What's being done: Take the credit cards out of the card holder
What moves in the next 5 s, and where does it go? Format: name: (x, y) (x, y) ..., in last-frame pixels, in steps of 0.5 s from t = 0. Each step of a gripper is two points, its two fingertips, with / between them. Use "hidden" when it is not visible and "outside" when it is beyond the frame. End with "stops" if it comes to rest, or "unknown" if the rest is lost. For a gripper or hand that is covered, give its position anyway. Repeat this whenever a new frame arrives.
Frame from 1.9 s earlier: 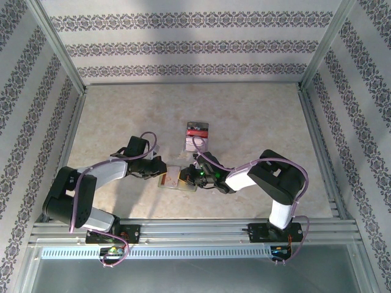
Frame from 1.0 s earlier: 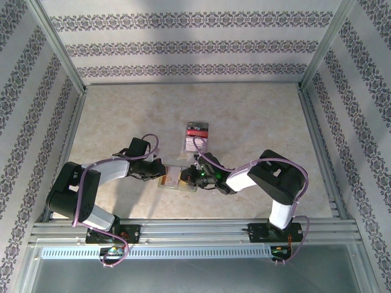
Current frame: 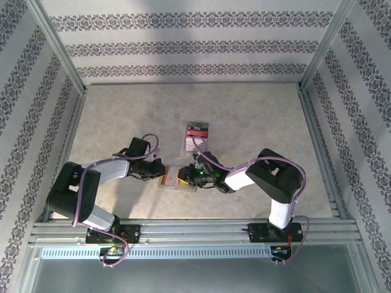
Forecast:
pale pink credit card: (175, 176) (175, 177) (175, 177) (176, 177) (180, 177) (190, 170) (200, 149) (194, 153) (191, 155) (192, 154) (193, 151)
robot's left gripper: (165, 174)/(166, 174) (165, 174)/(166, 174) (167, 172)/(167, 172) (168, 175)/(168, 174) (168, 174)/(169, 174) (166, 169)/(168, 168) (168, 141)/(176, 145) (177, 140)/(181, 151) (185, 151)/(185, 151) (186, 149)/(186, 150) (162, 140)/(173, 152)
robot's right gripper: (177, 176)/(179, 177) (180, 177)/(180, 177) (180, 177)/(180, 177) (180, 177)/(180, 177) (184, 177)/(184, 177) (194, 173)/(194, 173) (207, 148)/(207, 148) (201, 152)/(201, 152) (194, 154)/(194, 152) (191, 153)/(191, 152) (197, 145)/(197, 145)

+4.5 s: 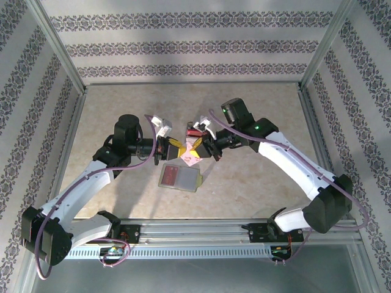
pale pink credit card: (192, 154) (193, 151) (195, 147) stops
robot's left gripper: (186, 149)/(186, 150) (156, 141)/(169, 152) (126, 156)/(144, 158) (122, 158)/(142, 158) (123, 158)/(143, 159) (124, 159)/(144, 160) (145, 172)/(157, 171) (162, 177)/(168, 176) (165, 177)/(171, 176) (174, 178)/(179, 177) (190, 177)/(194, 177)
robot's right gripper: (191, 153)/(191, 153) (198, 143)/(198, 143) (197, 137)/(197, 136) (197, 138)/(197, 138) (196, 139)/(196, 139) (195, 140)/(195, 135) (207, 130)/(217, 119) (232, 147)/(250, 147) (233, 148)/(250, 150) stops

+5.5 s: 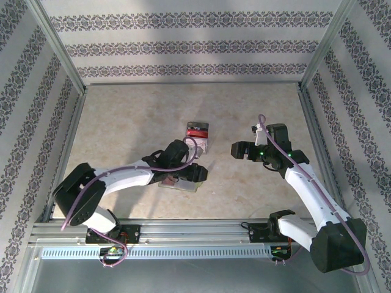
robot's left gripper: (203, 175)/(208, 176) (163, 174)/(170, 172) (163, 181)/(169, 180) (171, 178)/(176, 177) (191, 178)/(196, 178) (210, 182)/(214, 182) (201, 166)/(204, 167) (164, 166)/(165, 165) (165, 174)/(165, 173) stops
robot's right gripper: (233, 149)/(249, 150) (234, 149)/(251, 151) (234, 150)/(252, 152) (234, 150)/(252, 152) (234, 150)/(252, 152) (234, 149)/(251, 151) (231, 148)/(243, 152) (183, 170)/(193, 173) (174, 172)/(182, 176) (172, 173)/(179, 176) (171, 173)/(177, 176)

